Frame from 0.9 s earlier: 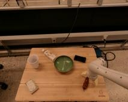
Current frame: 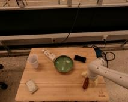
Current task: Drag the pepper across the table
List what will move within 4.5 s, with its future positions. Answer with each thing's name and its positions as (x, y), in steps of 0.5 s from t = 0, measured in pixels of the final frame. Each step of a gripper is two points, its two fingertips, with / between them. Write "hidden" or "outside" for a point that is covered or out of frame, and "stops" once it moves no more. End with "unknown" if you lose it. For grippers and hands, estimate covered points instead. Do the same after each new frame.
dark red pepper: (86, 84) (86, 84) (86, 84) (86, 84) (86, 84) (86, 83) (85, 80) (84, 78) (84, 75) (84, 72)
robot's right gripper: (95, 86)/(83, 77) (95, 86)/(83, 77) (95, 86)/(82, 78) (93, 86)/(81, 79) (89, 84)/(84, 81) (87, 83)/(86, 82) (86, 79)/(85, 78) (85, 76)/(85, 76) (85, 74)/(84, 73) (85, 71)/(84, 71)

